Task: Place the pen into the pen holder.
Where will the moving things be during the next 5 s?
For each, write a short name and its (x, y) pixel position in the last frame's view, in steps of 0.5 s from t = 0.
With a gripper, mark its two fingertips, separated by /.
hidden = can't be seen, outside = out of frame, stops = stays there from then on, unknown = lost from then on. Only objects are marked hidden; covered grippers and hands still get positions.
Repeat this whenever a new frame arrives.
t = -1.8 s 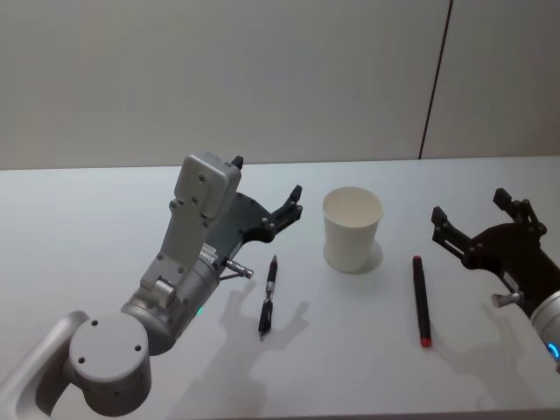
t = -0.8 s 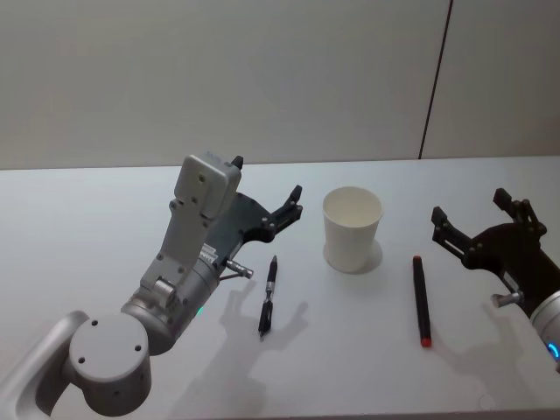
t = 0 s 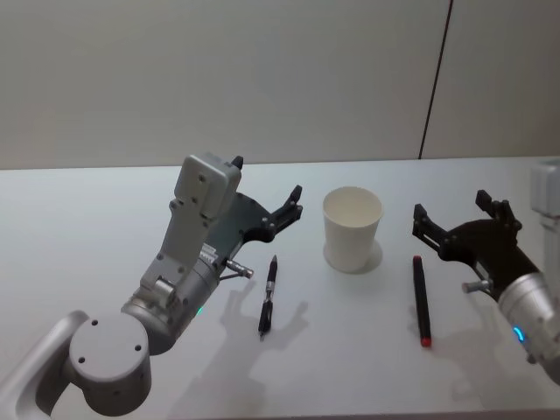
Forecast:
black marker with red ends: (422, 301) (422, 301) (422, 301) (422, 301) (422, 301) (422, 301) (418, 301) (418, 286) (420, 258) (418, 217) (409, 179)
robot's right gripper: (417, 211)/(477, 196) (410, 225)/(467, 215) (400, 251)/(455, 243) (395, 272)/(449, 267) (394, 286)/(445, 282) (402, 294)/(432, 292) (410, 297)/(420, 296) (410, 290)/(421, 289) (413, 255)/(423, 254) (415, 213)/(425, 212) (412, 172)/(423, 170)

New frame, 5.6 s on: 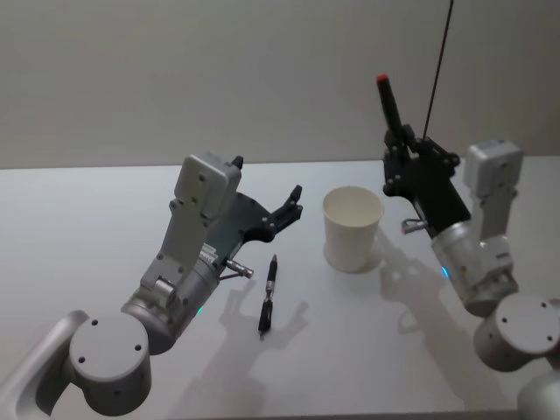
black marker with red ends: (398, 133) (369, 140) (344, 155) (347, 204) (346, 219) (343, 221) stops
robot's left gripper: (238, 162)/(294, 191) (238, 162)/(294, 191) (238, 162)/(294, 191) (238, 162)/(294, 191) (238, 162)/(294, 191) (238, 162)/(294, 191) (238, 162)/(294, 191) (238, 162)/(294, 191) (238, 162)/(294, 191) (238, 162)/(294, 191) (235, 179)/(291, 203)
robot's right gripper: (388, 134)/(399, 130) (360, 140)/(371, 136) (335, 154)/(344, 149) (320, 162)/(341, 151) (310, 164)/(352, 143) (322, 150)/(371, 130) (369, 138)/(423, 126) (423, 151)/(481, 148) (450, 172)/(509, 171) (458, 178)/(517, 179) (460, 180)/(520, 181)

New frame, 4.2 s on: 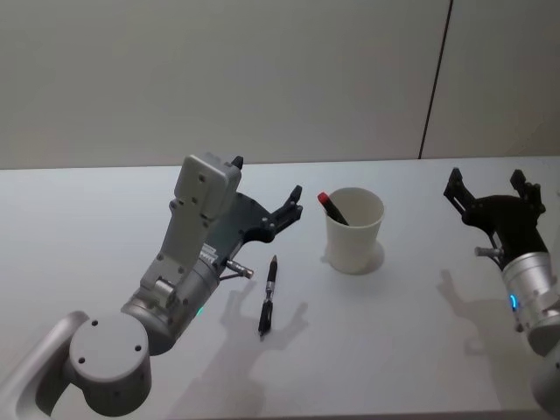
robot's left gripper: (238, 162)/(294, 191) (237, 165)/(293, 193) (234, 189)/(289, 210) (231, 221)/(284, 236) (233, 248)/(283, 259) (239, 265)/(287, 279) (241, 278)/(288, 296) (240, 289)/(286, 308) (247, 299)/(277, 312) (248, 303)/(270, 313) (250, 305)/(264, 311)

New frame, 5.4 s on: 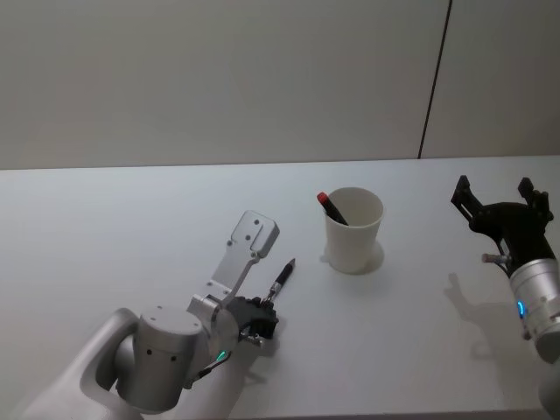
black and silver ballpoint pen: (271, 294) (252, 272) (234, 249) (246, 212) (264, 178) (300, 156) (328, 144) (350, 138) (353, 137) stops
robot's left gripper: (257, 305)/(265, 309) (252, 292)/(261, 297) (220, 260)/(229, 264) (219, 227)/(229, 232) (245, 198)/(255, 203) (278, 177)/(288, 184) (312, 166)/(321, 174) (323, 163)/(333, 171) stops
robot's right gripper: (461, 181)/(520, 182) (461, 181)/(521, 182) (461, 181)/(521, 182) (461, 181)/(521, 182) (461, 181)/(521, 182) (461, 181)/(521, 182) (461, 181)/(521, 182) (458, 181)/(517, 181) (443, 178)/(500, 173) (429, 169)/(480, 159) (418, 156)/(460, 143)

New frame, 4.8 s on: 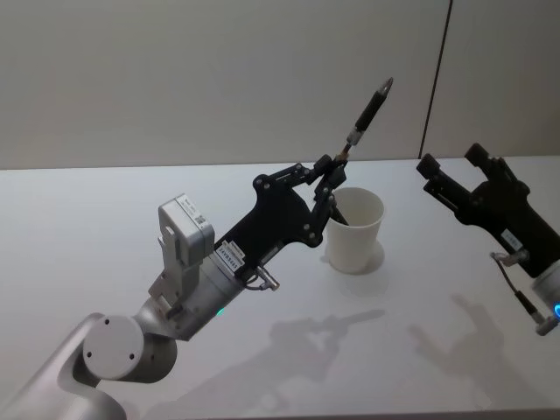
black and silver ballpoint pen: (355, 136) (355, 136) (355, 136) (355, 136) (355, 136) (356, 136) (358, 134) (361, 128) (364, 123) (389, 118) (422, 122)
robot's left gripper: (328, 162)/(337, 171) (328, 162)/(337, 171) (328, 162)/(337, 171) (328, 162)/(337, 171) (328, 162)/(337, 171) (328, 162)/(337, 171) (328, 162)/(337, 171) (320, 150)/(350, 178) (310, 142)/(360, 189) stops
robot's right gripper: (422, 162)/(468, 150) (410, 148)/(447, 134) (391, 133)/(432, 121) (368, 119)/(419, 113) (345, 107)/(391, 104) (352, 95)/(374, 95) (361, 89)/(369, 89) (364, 81)/(372, 81) (367, 76)/(376, 76) (391, 70)/(400, 70) (432, 79)/(442, 78)

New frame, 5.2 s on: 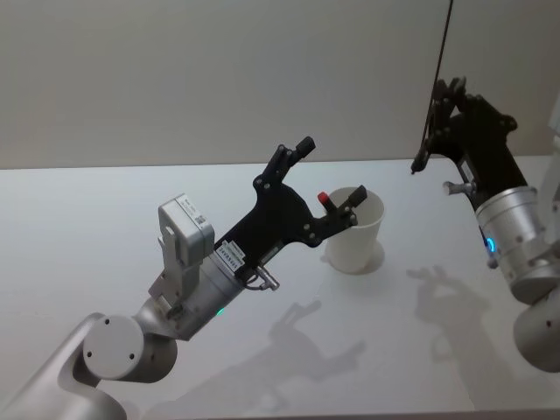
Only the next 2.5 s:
black and silver ballpoint pen: (435, 126) (419, 148) (388, 175) (379, 213) stops
robot's right gripper: (439, 88)/(449, 86) (416, 116)/(425, 114) (383, 135)/(391, 133) (359, 141)/(381, 136) (342, 146)/(388, 135) (338, 148)/(391, 135)

